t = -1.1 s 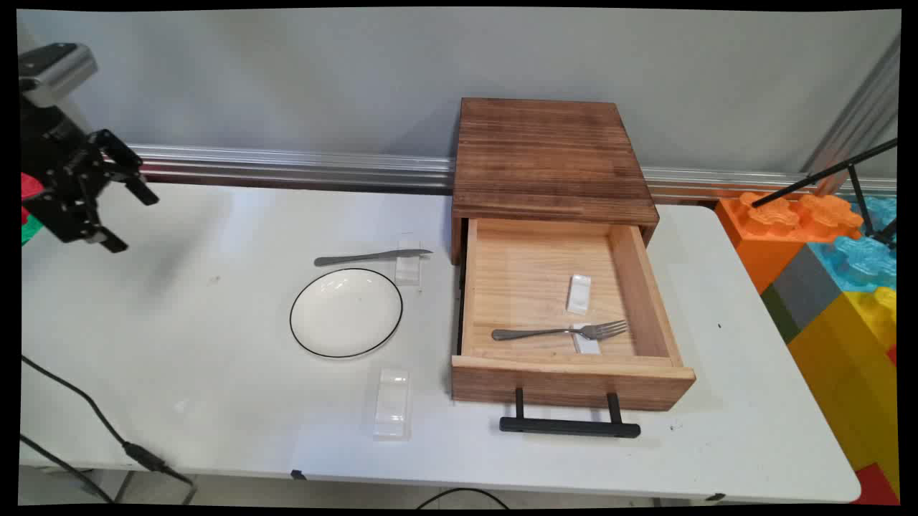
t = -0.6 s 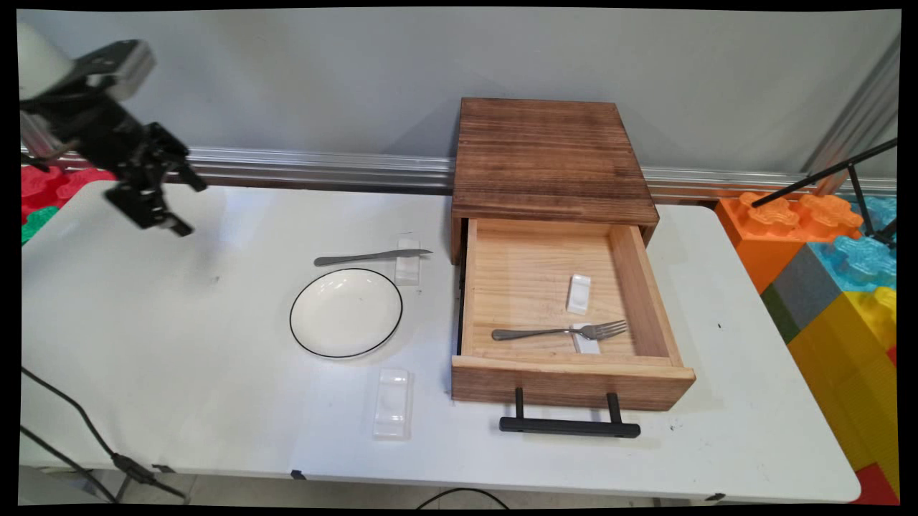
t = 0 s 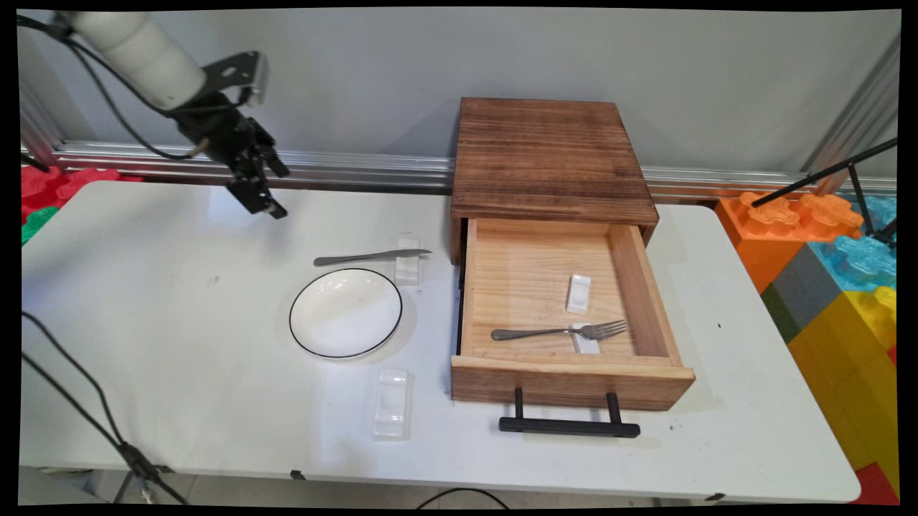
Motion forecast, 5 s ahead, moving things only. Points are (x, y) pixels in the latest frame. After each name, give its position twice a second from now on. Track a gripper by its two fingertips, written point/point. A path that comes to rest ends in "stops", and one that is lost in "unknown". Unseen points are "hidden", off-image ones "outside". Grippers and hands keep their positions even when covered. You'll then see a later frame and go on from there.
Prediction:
silver table knife: (373, 257) (373, 257) (373, 257) (373, 257) (373, 256) (371, 254) (368, 249) (368, 235) (406, 218) (443, 202) (484, 197)
black robot gripper: (281, 215)/(285, 173) (319, 229)/(325, 190) (353, 243)/(360, 206) (362, 257)/(370, 223) (366, 265)/(374, 232) (373, 260)/(377, 244) (371, 256)/(374, 248) (371, 243)/(374, 234) (408, 226)/(410, 217) (444, 210)/(447, 200) (485, 205)/(487, 195)

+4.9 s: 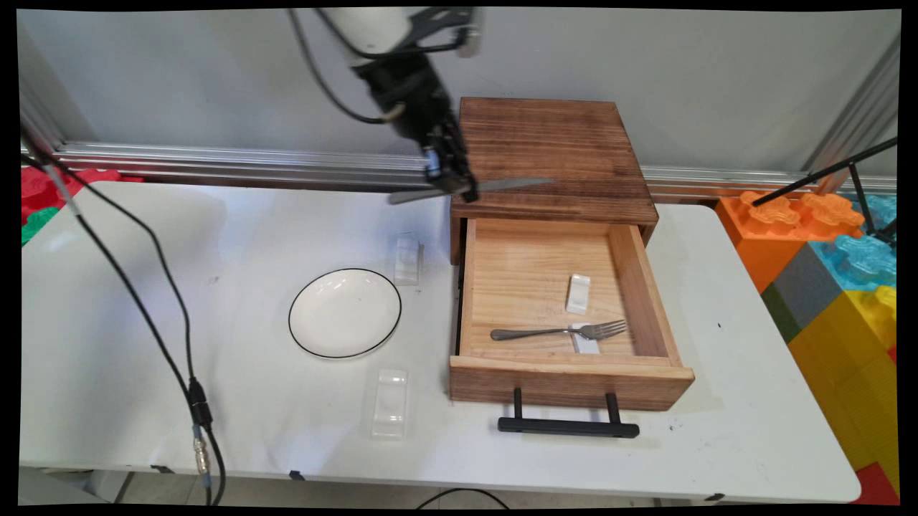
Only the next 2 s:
silver table knife: (470, 189) (522, 218) (553, 244) (552, 266) (551, 288)
black robot gripper: (470, 198)/(473, 188) (524, 226)/(525, 216) (556, 253)/(556, 243) (554, 276)/(554, 265) (551, 299)/(553, 288)

